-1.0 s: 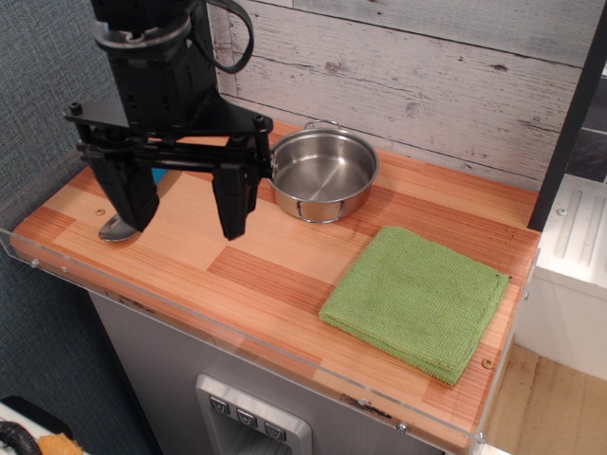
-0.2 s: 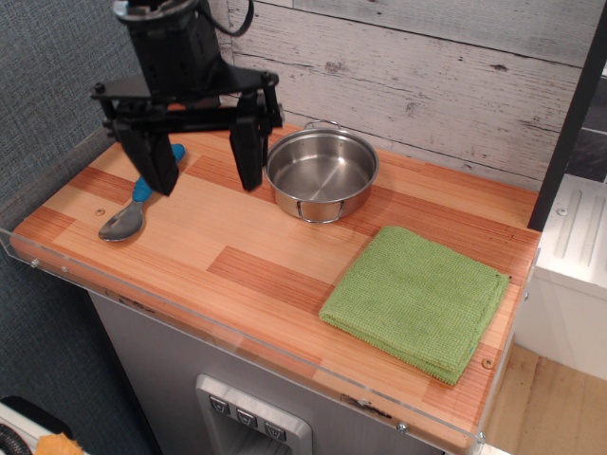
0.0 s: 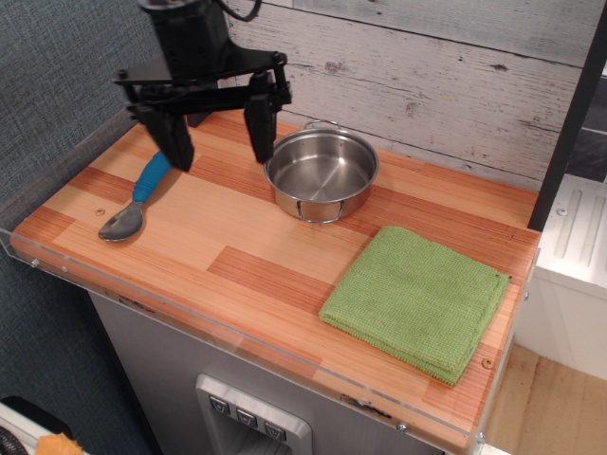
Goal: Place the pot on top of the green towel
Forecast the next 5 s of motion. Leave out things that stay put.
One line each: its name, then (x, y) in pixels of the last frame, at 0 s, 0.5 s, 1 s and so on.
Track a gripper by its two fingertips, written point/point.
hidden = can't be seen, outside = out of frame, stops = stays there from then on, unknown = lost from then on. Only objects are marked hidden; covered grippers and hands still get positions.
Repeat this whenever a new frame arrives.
stainless steel pot: (322, 173) (322, 173) (322, 173) (320, 176) (318, 181) (343, 181) (377, 207) (409, 248) (424, 283) stops
black robot gripper: (185, 171)/(265, 162) (228, 170)/(295, 160) (244, 194)/(304, 186) (254, 197)/(289, 191) (261, 197)/(274, 192) (281, 197)/(294, 193) (307, 221)/(321, 218) (336, 260)/(350, 258) (353, 292)/(367, 289) (323, 282)/(373, 283) (285, 212)/(367, 207)

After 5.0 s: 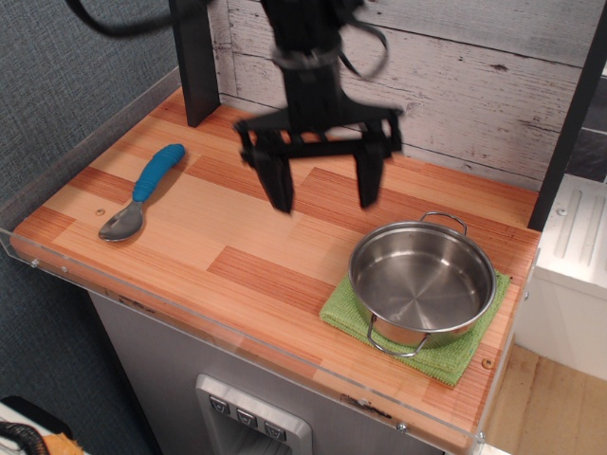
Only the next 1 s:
black robot gripper: (285, 212)/(367, 207) (247, 140)/(324, 132) (233, 94)/(301, 94)

